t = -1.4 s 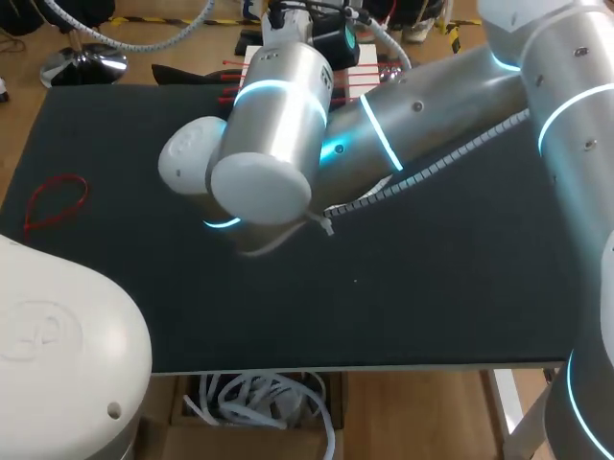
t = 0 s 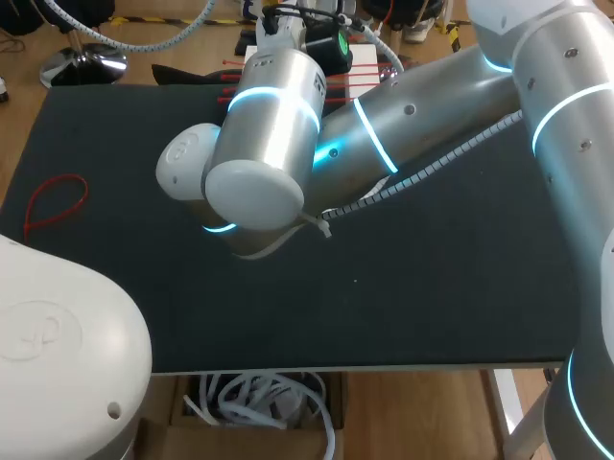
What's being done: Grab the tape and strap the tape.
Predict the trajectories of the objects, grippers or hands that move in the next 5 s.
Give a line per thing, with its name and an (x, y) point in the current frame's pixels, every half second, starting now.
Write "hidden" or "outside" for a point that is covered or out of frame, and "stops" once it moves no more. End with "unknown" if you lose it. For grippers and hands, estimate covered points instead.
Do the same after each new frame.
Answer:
red zip tie: (355, 16) (354, 17) (353, 17) (350, 17) (346, 16) (345, 16) (343, 16) (342, 16) (340, 17) (337, 18) (334, 19)

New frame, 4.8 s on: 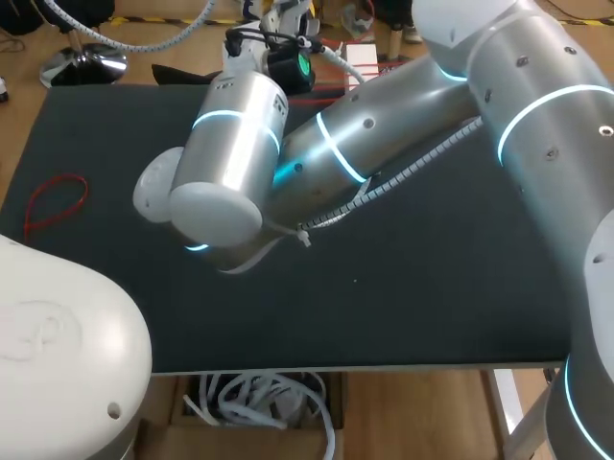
red zip tie: (335, 18) (332, 19) (330, 19) (329, 19) (328, 19) (328, 19) (326, 19) (325, 19) (289, 44) (228, 86) (166, 128)
robot's left gripper: outside outside outside outside outside outside outside outside outside (238, 17) (143, 94)

